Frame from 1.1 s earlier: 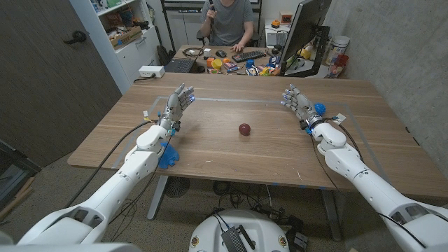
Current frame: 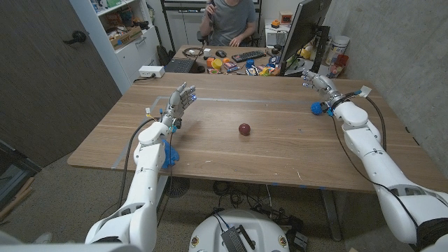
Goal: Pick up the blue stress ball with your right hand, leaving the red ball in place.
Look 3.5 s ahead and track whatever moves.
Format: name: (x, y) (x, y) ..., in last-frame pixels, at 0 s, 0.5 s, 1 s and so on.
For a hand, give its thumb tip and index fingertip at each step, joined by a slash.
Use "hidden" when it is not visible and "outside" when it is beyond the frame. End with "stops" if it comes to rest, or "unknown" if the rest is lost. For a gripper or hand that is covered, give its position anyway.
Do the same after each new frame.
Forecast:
blue stress ball: (316, 109) (316, 109) (316, 109) (316, 109) (315, 109) (317, 105) (325, 82) (331, 64)
right robot hand: (308, 74)/(302, 71) (307, 84)/(307, 78) (307, 94)/(311, 86) (308, 104)/(313, 94) (310, 110)/(311, 99) (313, 108)/(312, 98) (321, 88)/(319, 74) (327, 71)/(326, 55)

